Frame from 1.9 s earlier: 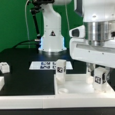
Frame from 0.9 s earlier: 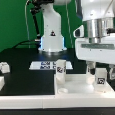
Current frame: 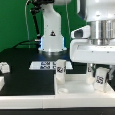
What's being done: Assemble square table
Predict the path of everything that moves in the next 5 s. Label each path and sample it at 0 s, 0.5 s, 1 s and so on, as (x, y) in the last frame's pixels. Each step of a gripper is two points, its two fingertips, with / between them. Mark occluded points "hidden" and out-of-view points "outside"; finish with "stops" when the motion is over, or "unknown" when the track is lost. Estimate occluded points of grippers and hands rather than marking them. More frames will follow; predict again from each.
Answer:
white table leg: (101, 80) (100, 80) (99, 80) (100, 80) (102, 80) (101, 80) (99, 80) (98, 80) (100, 81) stops
gripper: (97, 77)/(109, 78) (97, 77)/(104, 80) (97, 77)/(103, 80) (91, 77)/(112, 79) (93, 78)/(114, 78) (97, 78)/(107, 79) (96, 78)/(103, 80) (95, 77)/(102, 80) (93, 76)/(111, 80) (92, 78)/(113, 79) (93, 79)/(107, 80)

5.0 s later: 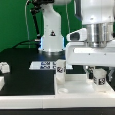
gripper: (93, 79)/(107, 80) (94, 78)/(105, 81) (98, 78)/(101, 82) (94, 77)/(106, 83) (91, 78)/(111, 82) (89, 80)/(110, 79) (89, 80)/(107, 79) (93, 80)/(103, 80) (95, 78)/(103, 80) (99, 78)/(102, 81) (100, 78)/(99, 82)

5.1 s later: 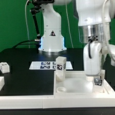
gripper: (99, 78)/(98, 82) (98, 78)/(97, 82) (91, 65)/(89, 71) (87, 60)/(86, 65) (78, 63)/(79, 67) (43, 59)/(48, 62) (41, 60)/(53, 62) (19, 64)/(34, 65) (6, 66)/(24, 64) (2, 68)/(19, 65) (1, 69)/(17, 66)

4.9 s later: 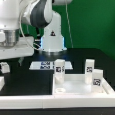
white table leg: (5, 68) (5, 68) (5, 68) (5, 68) (5, 68) (5, 68) (5, 68) (6, 67) (6, 67) (7, 55) (9, 49)
gripper: (1, 68)/(17, 66) (5, 73)/(20, 70) (5, 70)/(20, 66) (5, 67)/(20, 64) outside/(7, 61) outside/(8, 64) outside/(12, 67) (2, 67)/(9, 67) (2, 67)/(9, 67) (6, 56)/(12, 56) (2, 53)/(9, 52)

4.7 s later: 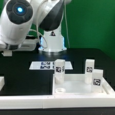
white table leg: (7, 51) (10, 48) (13, 45) (24, 46) (42, 45) (45, 47) (49, 54) (57, 59) (58, 66) (62, 66) (60, 69)
gripper: (3, 51)/(10, 51) (4, 53)/(12, 53) (9, 44)/(17, 45) (12, 46)/(21, 47) (43, 44)/(52, 45) (38, 45)/(47, 47) (47, 55)/(55, 54) (52, 57)/(61, 56) (54, 67)/(63, 67) (58, 65)/(67, 65) (57, 66)/(67, 66)

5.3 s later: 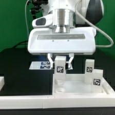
white table leg: (60, 70) (60, 78) (62, 78) (63, 79) (63, 79) (62, 79) (62, 79) (63, 79) (63, 79) (62, 79) (62, 80)
gripper: (56, 70)/(65, 70) (56, 77)/(65, 77) (59, 79)/(68, 79) (53, 79)/(73, 80) (52, 79)/(74, 80) (46, 75)/(68, 75) (56, 78)/(77, 79) (59, 80)/(71, 81) (60, 80)/(67, 82) (62, 80)/(63, 83) (59, 78)/(66, 84)

